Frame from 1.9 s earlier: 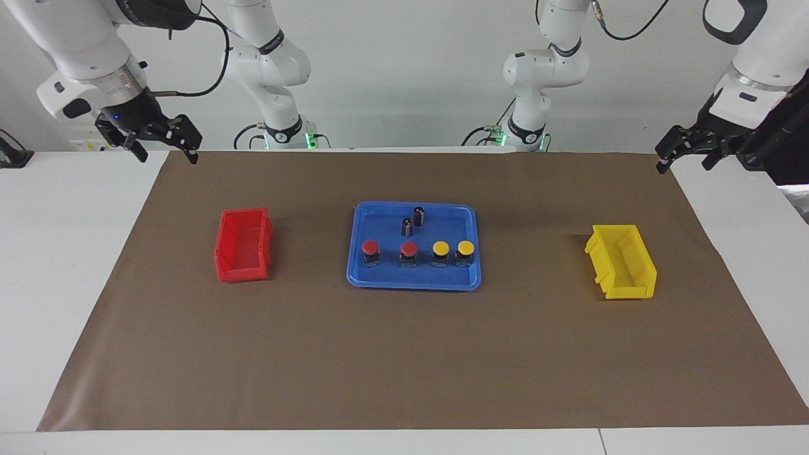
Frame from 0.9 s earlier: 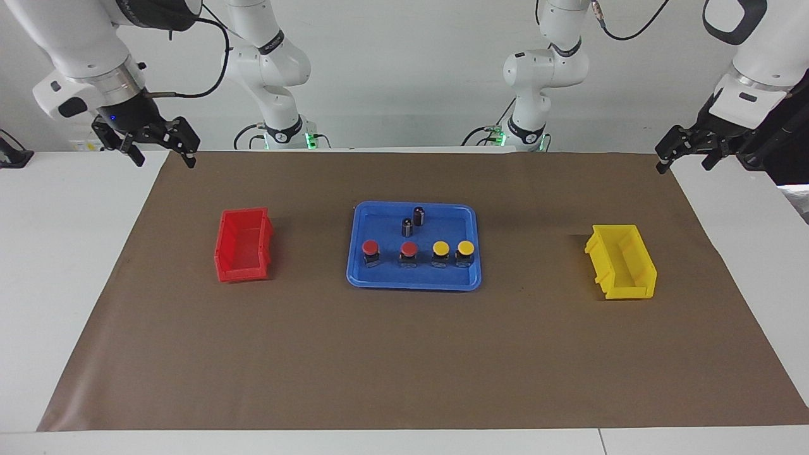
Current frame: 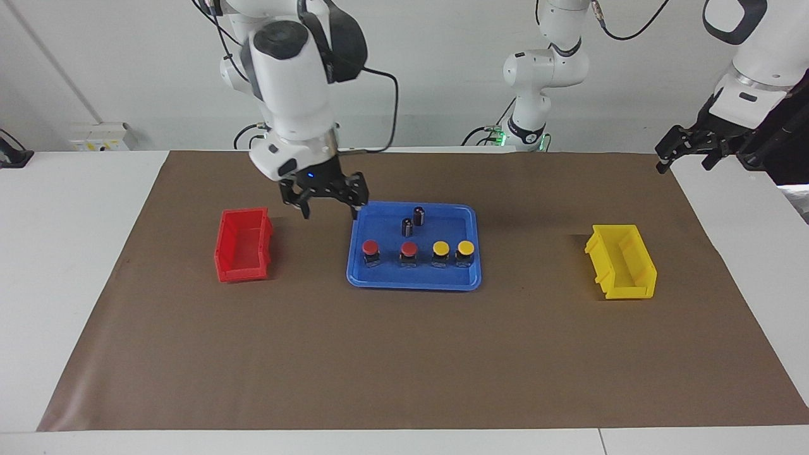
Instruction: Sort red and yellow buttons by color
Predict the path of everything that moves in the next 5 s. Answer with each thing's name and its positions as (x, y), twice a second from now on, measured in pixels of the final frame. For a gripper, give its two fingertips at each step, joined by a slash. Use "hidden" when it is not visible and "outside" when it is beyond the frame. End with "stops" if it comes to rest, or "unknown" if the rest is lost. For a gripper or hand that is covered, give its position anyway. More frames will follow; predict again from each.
red button: (370, 253) (370, 253) (370, 253) (370, 253) (370, 253) (370, 253) (308, 238) (237, 215) (231, 217) (244, 223) (247, 228)
robot's left gripper: (664, 170)/(706, 166) (664, 170)/(706, 166) (663, 170)/(706, 166) (648, 171)/(692, 169) (656, 170)/(699, 167) (650, 170)/(694, 168) (631, 172)/(675, 172) (548, 202)/(588, 202) (479, 248)/(513, 245) (450, 254)/(483, 253) (453, 251)/(481, 250)
robot's right gripper: (319, 223)/(363, 224) (352, 254)/(391, 254) (359, 249)/(392, 248) (357, 251)/(386, 249) (360, 251)/(381, 249) (362, 250)/(378, 249) (295, 234)/(313, 233) (225, 206)/(242, 205) (220, 216)/(236, 214) (237, 221)/(252, 219) (236, 225)/(250, 224)

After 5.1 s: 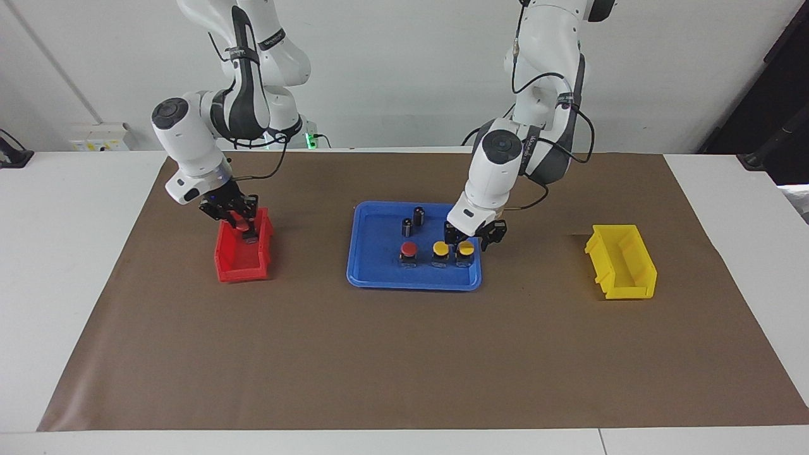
red button: (408, 254) (408, 254) (408, 254) (408, 254) (408, 254) (408, 254) (408, 254) (400, 256) (296, 236) (227, 235) (238, 240)
yellow button: (465, 254) (465, 254) (494, 248) (567, 243) (631, 242) (630, 249) (622, 251) (617, 246) stops
robot's left gripper: (454, 250)/(481, 249) (458, 250)/(473, 249) (473, 238)/(488, 237) (569, 234)/(585, 235) (626, 236)/(642, 232) (630, 243)/(645, 240) (619, 245)/(633, 243) (613, 244)/(629, 242) (635, 235)/(664, 231) (632, 189)/(674, 187) (563, 222)/(601, 217)
robot's right gripper: (236, 227)/(251, 226) (231, 227)/(254, 226) (226, 225)/(256, 221) (320, 228)/(353, 227) (385, 246)/(415, 246) (393, 254)/(421, 253) (397, 254)/(421, 252) (396, 256)/(412, 255) (281, 232)/(300, 232) (214, 232)/(231, 231) (228, 239)/(244, 237)

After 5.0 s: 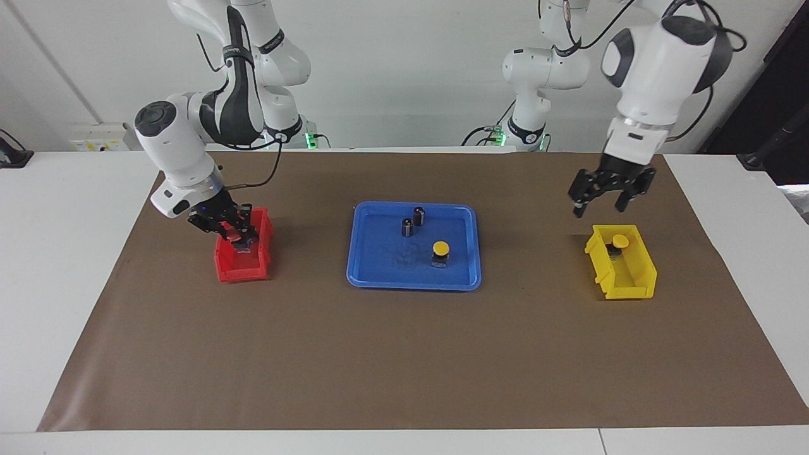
yellow button: (440, 254) (440, 254) (440, 254) (443, 253) (480, 250) (595, 258) (637, 264) (633, 270) stops
robot's left gripper: (565, 221)/(603, 216) (450, 258)/(486, 257) (421, 258)/(454, 257) (433, 256)/(448, 255) (477, 248)/(493, 245) (612, 256)/(629, 254) (642, 261)/(658, 260) (630, 270)/(645, 268) (627, 275)/(641, 272) (626, 272)/(659, 266) (631, 236)/(671, 233)
robot's right gripper: (228, 239)/(244, 237) (233, 247)/(249, 245) (235, 249)/(250, 248) (226, 248)/(254, 245) (195, 219)/(236, 214) (148, 150)/(195, 148) (140, 150)/(187, 150) stops

